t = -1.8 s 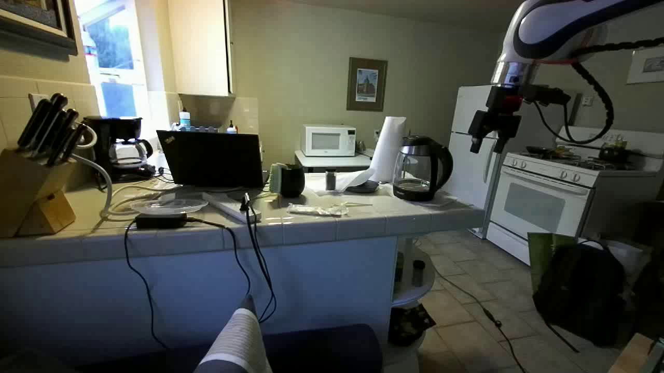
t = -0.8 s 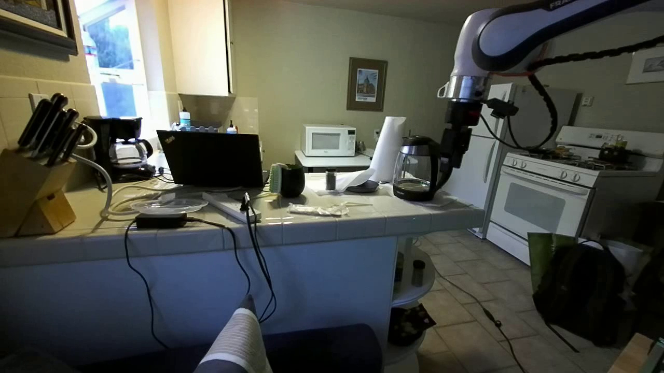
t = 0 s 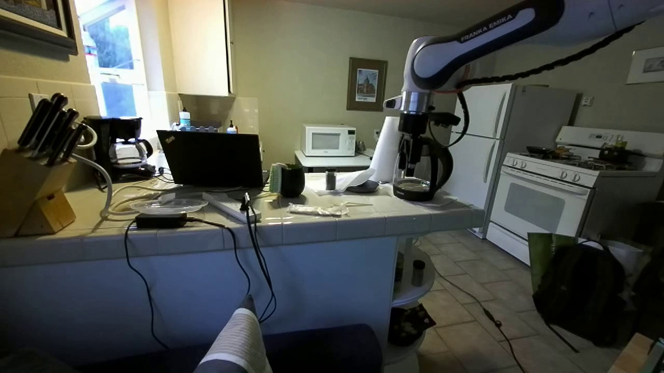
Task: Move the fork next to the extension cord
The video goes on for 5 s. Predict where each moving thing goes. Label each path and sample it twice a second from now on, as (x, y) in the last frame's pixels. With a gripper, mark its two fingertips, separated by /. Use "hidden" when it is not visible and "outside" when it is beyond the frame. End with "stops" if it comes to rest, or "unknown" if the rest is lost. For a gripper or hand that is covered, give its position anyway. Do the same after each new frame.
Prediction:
white plastic fork: (354, 204) (354, 204) (354, 204) (354, 204) (354, 204) (354, 204) (354, 204) (350, 204) (341, 202) (319, 196) (286, 193)
gripper: (403, 169)/(410, 177) (394, 173)/(404, 180) (393, 173)/(403, 180) (376, 181)/(384, 190) (363, 190)/(373, 199) (354, 195)/(364, 203) (348, 197)/(356, 205) (345, 202)/(350, 207) (343, 203)/(345, 205) (324, 193)/(326, 194) (290, 194)/(291, 196)

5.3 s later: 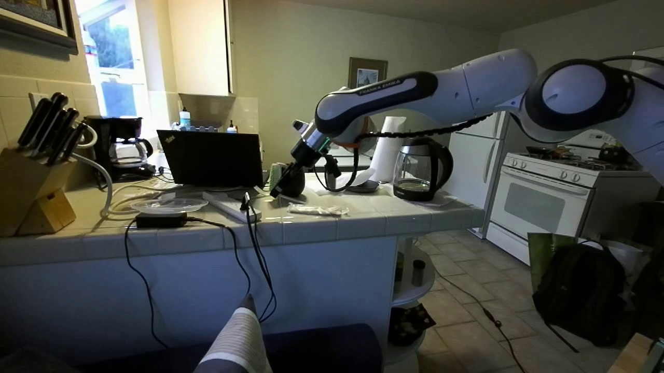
white plastic fork: (268, 195) (268, 194) (265, 205) (266, 209) (268, 212) stops
gripper: (274, 194)/(274, 196) (275, 191)/(272, 193) (269, 201)/(265, 203) (265, 207)/(261, 209) (266, 205)/(256, 210) (278, 194)/(261, 204) (286, 175)/(270, 185) (303, 148)/(287, 156) (323, 145)/(308, 151) (339, 152)/(329, 158) (357, 164)/(353, 171)

